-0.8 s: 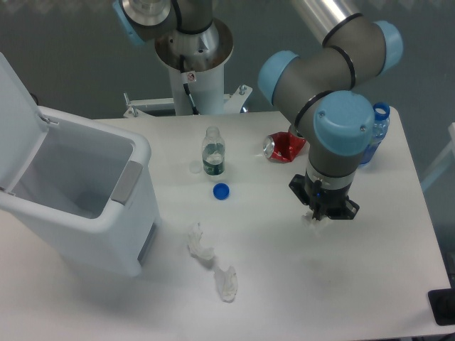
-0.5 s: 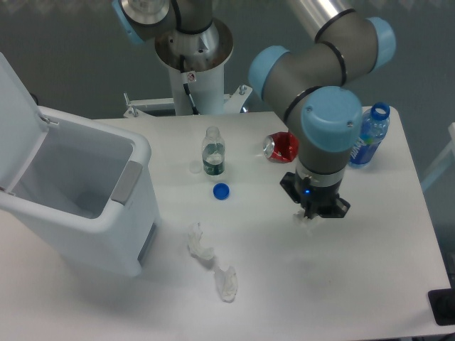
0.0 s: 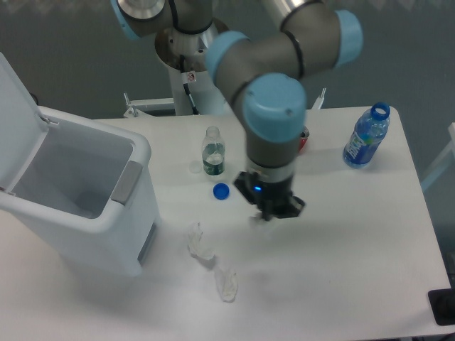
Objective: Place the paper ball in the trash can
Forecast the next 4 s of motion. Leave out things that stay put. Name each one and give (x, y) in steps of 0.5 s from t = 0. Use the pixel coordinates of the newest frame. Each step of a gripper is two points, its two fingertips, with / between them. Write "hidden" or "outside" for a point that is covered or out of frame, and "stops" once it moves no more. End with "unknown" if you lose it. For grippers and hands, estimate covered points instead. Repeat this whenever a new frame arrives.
white crumpled paper ball: (263, 224) (205, 196) (147, 169) (82, 172) hidden hidden hidden hidden hidden
black two-finger gripper: (262, 217)/(267, 220) (204, 188)/(209, 190) (146, 158)/(151, 161) (73, 157)/(85, 165) (36, 148)/(74, 174) (94, 163)/(139, 188) (166, 181)/(213, 205) (245, 202)/(288, 226) (294, 222)/(335, 248)

